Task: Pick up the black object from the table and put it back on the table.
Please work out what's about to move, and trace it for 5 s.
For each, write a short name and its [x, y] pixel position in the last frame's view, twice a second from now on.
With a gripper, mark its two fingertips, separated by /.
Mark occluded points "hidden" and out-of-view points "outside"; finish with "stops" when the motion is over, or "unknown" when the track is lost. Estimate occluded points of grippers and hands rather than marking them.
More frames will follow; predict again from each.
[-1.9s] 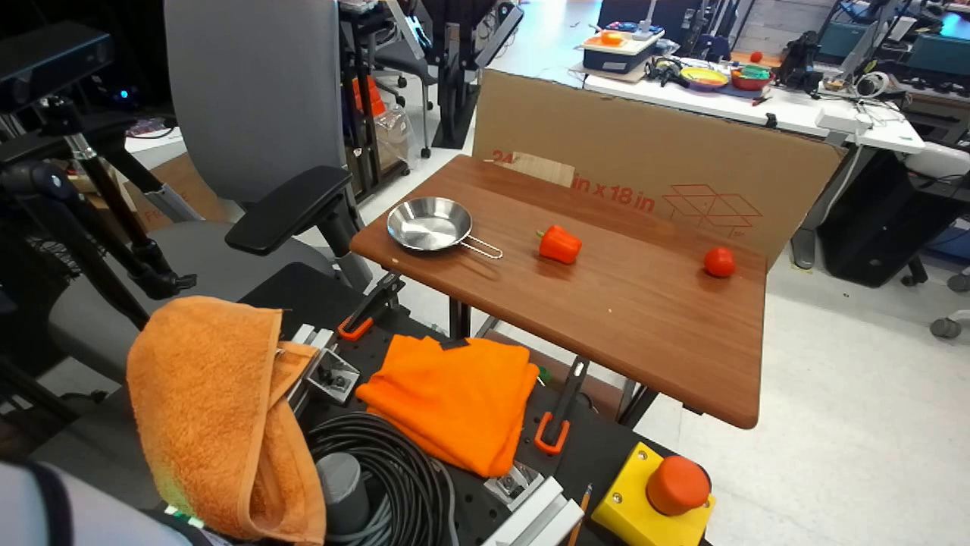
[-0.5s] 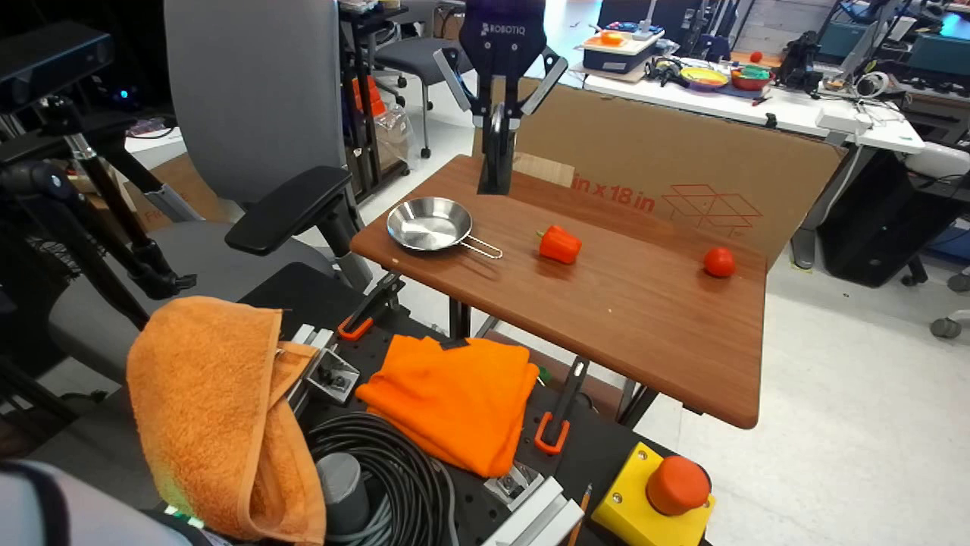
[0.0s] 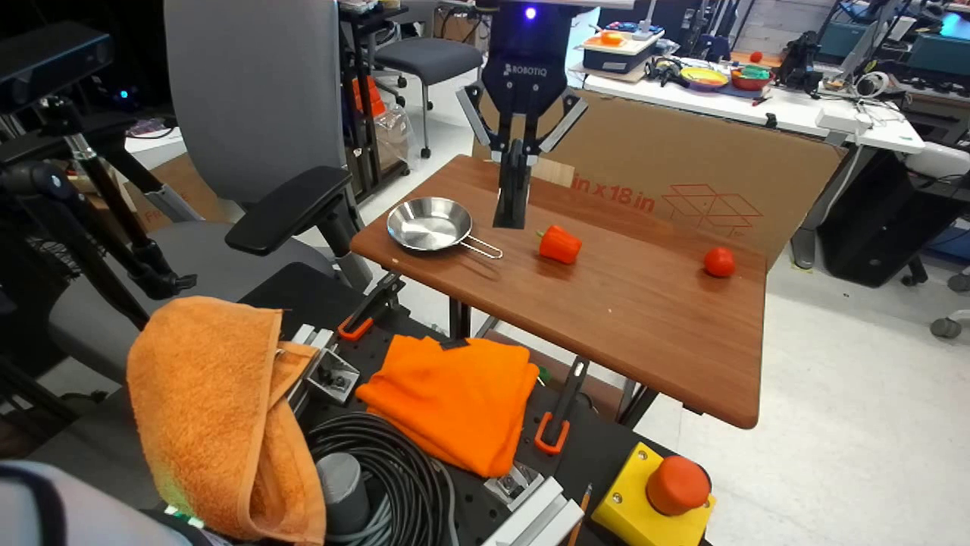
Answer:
black wedge-shaped object: [512, 188] [540, 201] [549, 208] [560, 215] [594, 228] [620, 231] [630, 216] [641, 204] [665, 218] [694, 227] [714, 221]
gripper: [519, 186]/[507, 185] [547, 203]/[534, 202] [562, 192]/[550, 191] [565, 214]/[554, 213] [608, 217]/[596, 216] [627, 240]/[614, 238] [631, 242]/[619, 237] [645, 201]/[635, 195] [667, 215]/[656, 209] [704, 225]/[691, 219] [720, 216]/[708, 211]

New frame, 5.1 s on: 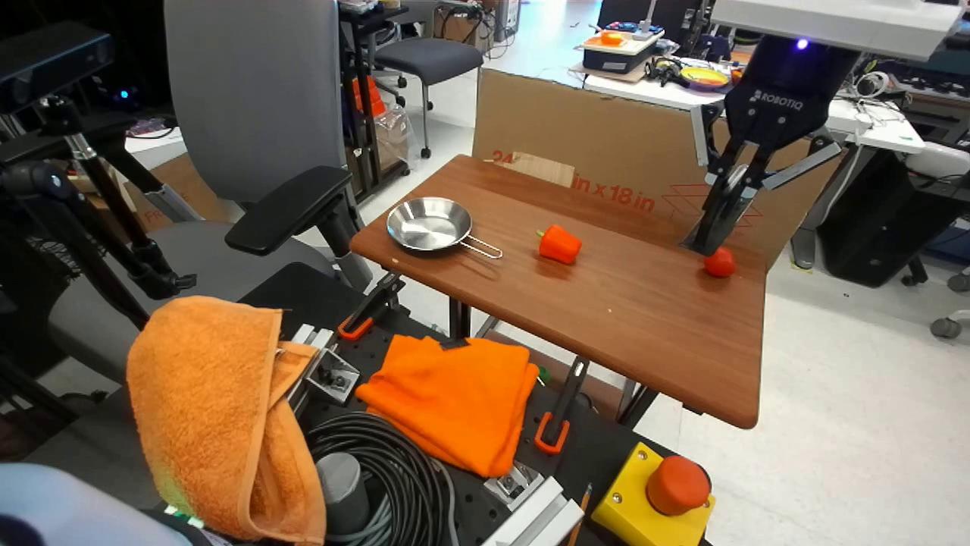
black wedge-shaped object: [718, 218] [723, 220] [732, 237] [734, 258] [726, 271] [722, 281] [720, 290] stops
gripper: [724, 216]/[711, 211] [727, 219]/[714, 214] [740, 235]/[727, 231] [741, 257]/[728, 253] [731, 272]/[720, 267] [727, 282]/[716, 277] [727, 291]/[716, 287] stops

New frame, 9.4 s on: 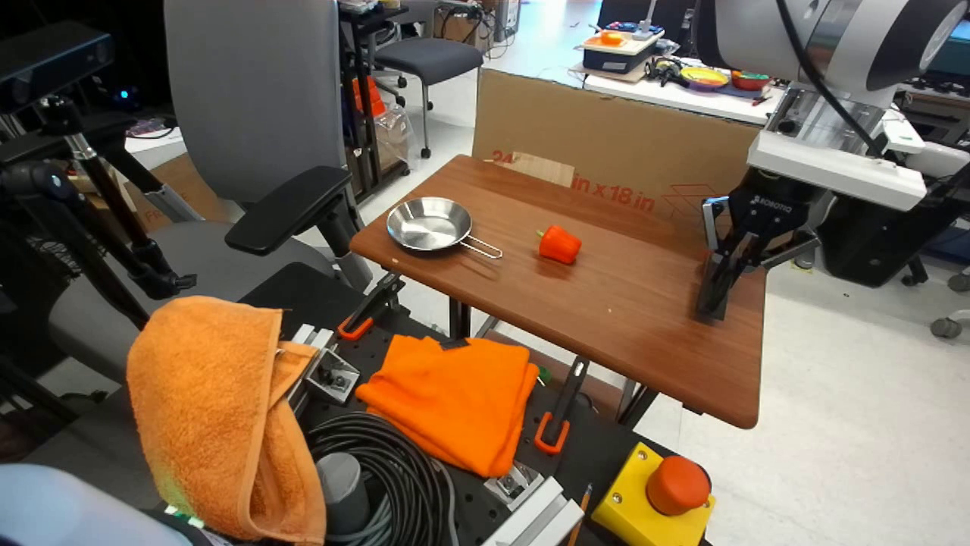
black wedge-shaped object: [715, 284] [712, 283] [708, 283] [703, 281] [693, 281] [681, 286] stops
gripper: [725, 285]/[714, 281] [724, 285]/[713, 281] [722, 285]/[711, 281] [711, 280]/[700, 277] [702, 279]/[692, 275] [690, 287]/[680, 283] [695, 289]/[676, 282] [718, 286]/[666, 266] [717, 271]/[660, 249] stops

